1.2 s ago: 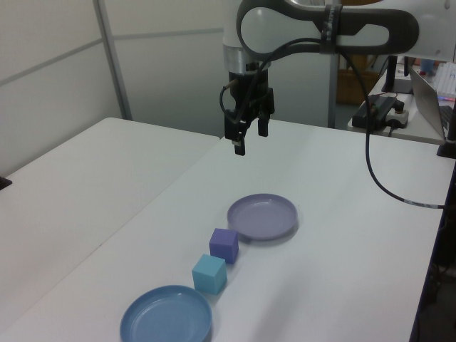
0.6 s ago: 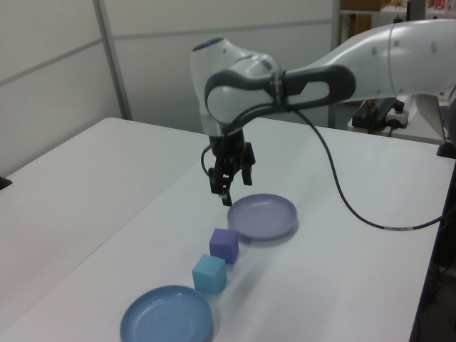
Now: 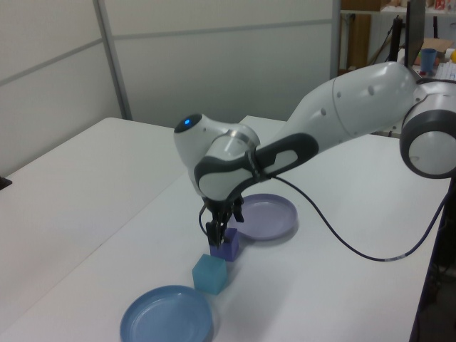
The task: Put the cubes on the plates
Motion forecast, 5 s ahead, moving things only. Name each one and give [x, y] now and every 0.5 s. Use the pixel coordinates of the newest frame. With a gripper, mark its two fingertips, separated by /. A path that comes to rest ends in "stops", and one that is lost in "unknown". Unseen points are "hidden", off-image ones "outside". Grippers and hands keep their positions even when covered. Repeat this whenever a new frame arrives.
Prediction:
purple cube: [224, 244] [222, 244] [221, 244] [222, 244] [227, 223] [252, 204] [261, 214] stops
light blue cube: [209, 274] [209, 274] [209, 274] [209, 274] [209, 274] [209, 274] [209, 274] [209, 274] [210, 273] [212, 268] [202, 265]
gripper: [241, 223]/[228, 247] [237, 222]/[224, 246] [234, 221]/[221, 246] [228, 233]/[217, 255] [224, 223]/[215, 239] [261, 192]/[251, 204] [264, 196]/[249, 216] [222, 226]/[207, 251] [222, 250]/[208, 277] [227, 258]/[213, 284] [221, 251]/[211, 268]

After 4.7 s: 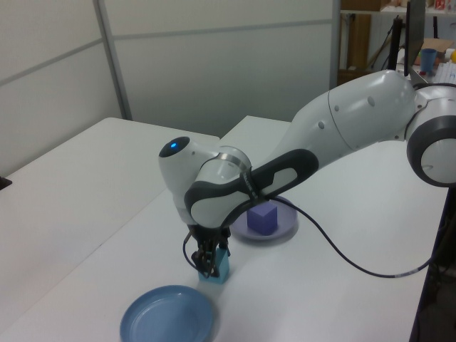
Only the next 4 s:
light blue cube: [213, 265] [193, 264] [176, 302] [168, 318] stops
gripper: [226, 256]/[215, 277] [207, 256]/[196, 273] [190, 295]/[177, 316] [179, 264]/[156, 295] [238, 168]/[218, 193] [252, 163]/[234, 187] [263, 140]/[244, 155] [261, 140]/[242, 156] [267, 137]/[248, 153]

